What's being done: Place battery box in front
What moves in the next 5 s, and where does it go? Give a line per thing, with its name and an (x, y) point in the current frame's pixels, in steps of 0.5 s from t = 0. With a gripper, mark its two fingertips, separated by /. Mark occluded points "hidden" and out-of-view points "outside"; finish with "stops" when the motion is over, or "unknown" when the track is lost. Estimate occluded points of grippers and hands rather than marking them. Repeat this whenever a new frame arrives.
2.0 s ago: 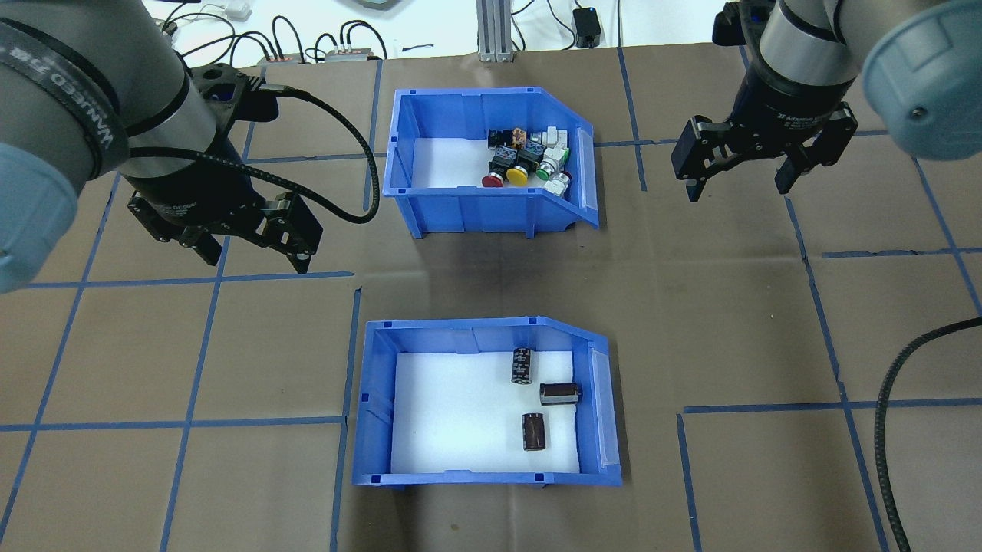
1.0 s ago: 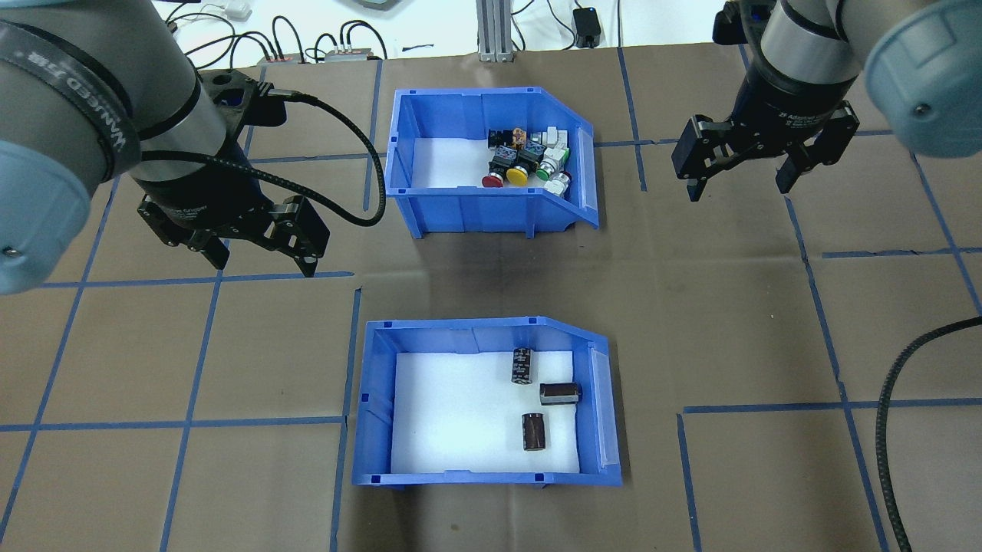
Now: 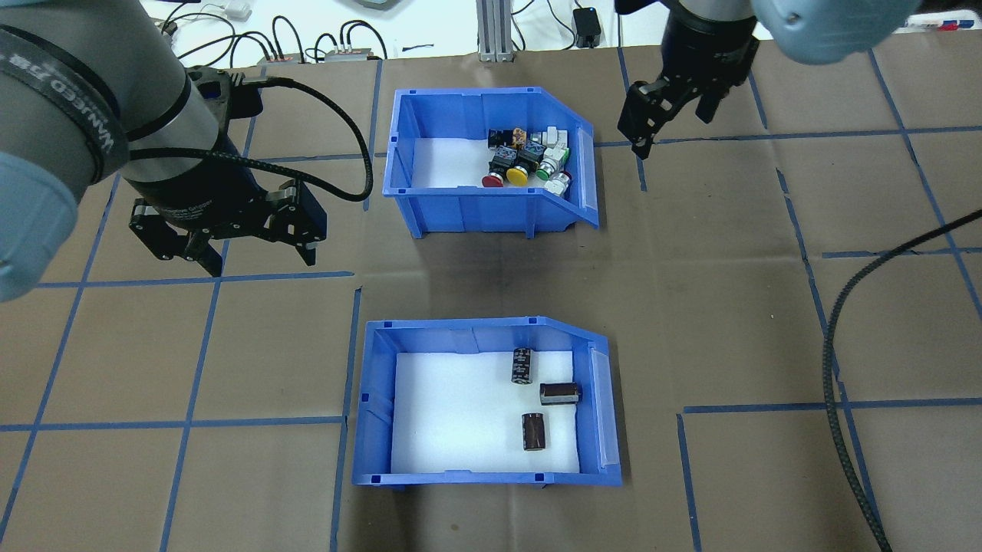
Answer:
blue bin with black batteries: (486, 402) (486, 402) (486, 402) (486, 402) (486, 402) (486, 402) (486, 402) (486, 400) (485, 383) (468, 349) (414, 261)
blue bin with coloured push buttons: (489, 161) (489, 161) (489, 161) (489, 161) (489, 161) (489, 161) (487, 155) (499, 131) (582, 98) (667, 94) (747, 134)
robot's left gripper: (221, 268)/(308, 258) (241, 313)/(322, 273) (288, 440)/(339, 366) (358, 484)/(379, 404) (397, 501)/(408, 424) (420, 512)/(428, 435) (442, 503)/(446, 436) (460, 474)/(461, 468) (463, 461)/(463, 461) (430, 405)/(430, 405) (367, 324)/(367, 323)
robot's right gripper: (642, 153)/(702, 120) (535, 134)/(568, 84) (459, 170)/(474, 116) (463, 205)/(463, 153) (459, 216)/(459, 168) (466, 210)/(466, 185) (466, 192)/(466, 192) (480, 168)/(480, 168) (566, 126)/(566, 126) (689, 139)/(689, 139) (775, 185)/(775, 185)

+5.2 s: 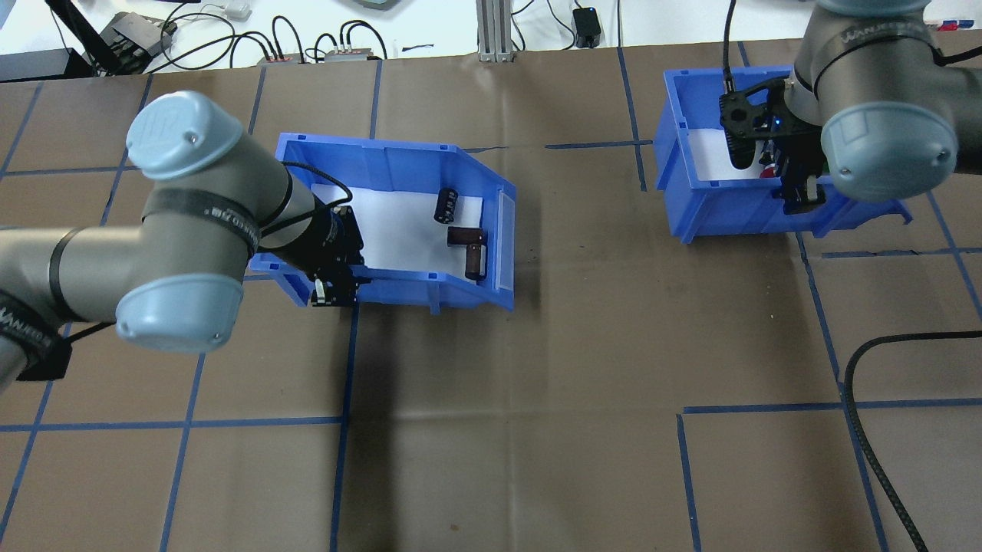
blue bin with black batteries: (390, 222) (420, 166) (480, 152) (507, 156) stops
blue bin with coloured push buttons: (776, 153) (772, 161) (774, 161) (775, 161) (771, 187) (761, 222) (708, 267) (648, 297) (589, 313) (560, 325) (560, 334)
robot's left gripper: (366, 282)/(367, 281) (408, 212)/(409, 209) (469, 193)/(470, 184) (493, 213)/(495, 169) (487, 200)/(490, 152) (389, 198)/(415, 142) (250, 210)/(321, 178) (202, 244)/(284, 245) (212, 263)/(292, 268) (216, 249)/(296, 253) (216, 253)/(296, 258)
robot's right gripper: (780, 198)/(780, 198) (781, 208)/(781, 208) (788, 208)/(788, 208) (791, 209)/(791, 209) (787, 245)/(787, 245) (751, 294)/(751, 294) (717, 336)/(717, 336) (644, 364)/(644, 364) (567, 385)/(567, 385) (545, 395)/(545, 395) (545, 437)/(543, 368)

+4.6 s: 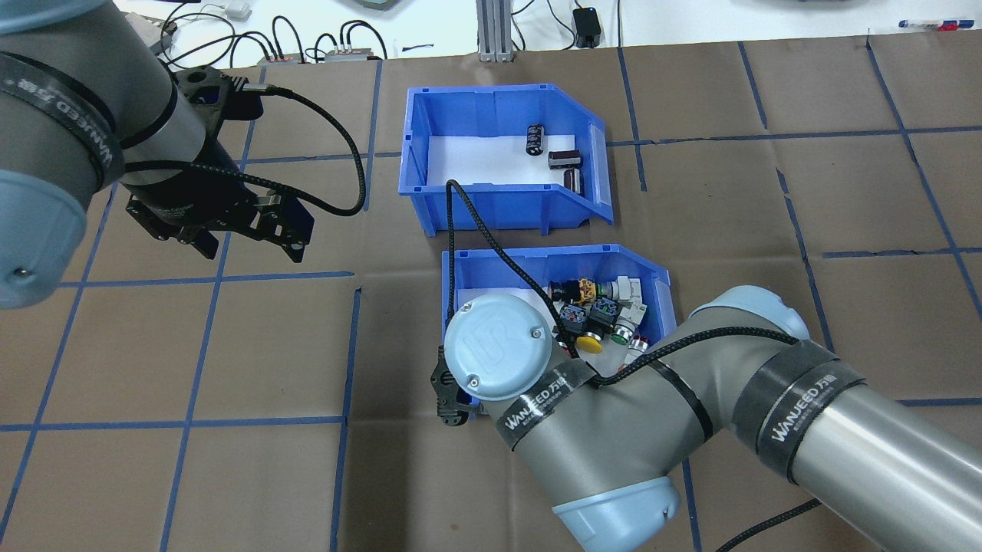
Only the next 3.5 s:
robot's right gripper: (544, 401)/(544, 394) (546, 438)/(543, 367) (547, 416)/(546, 345) (593, 339)/(608, 272) (674, 241)/(727, 193) (707, 181)/(789, 166) (691, 190)/(776, 195) (691, 189)/(777, 195)

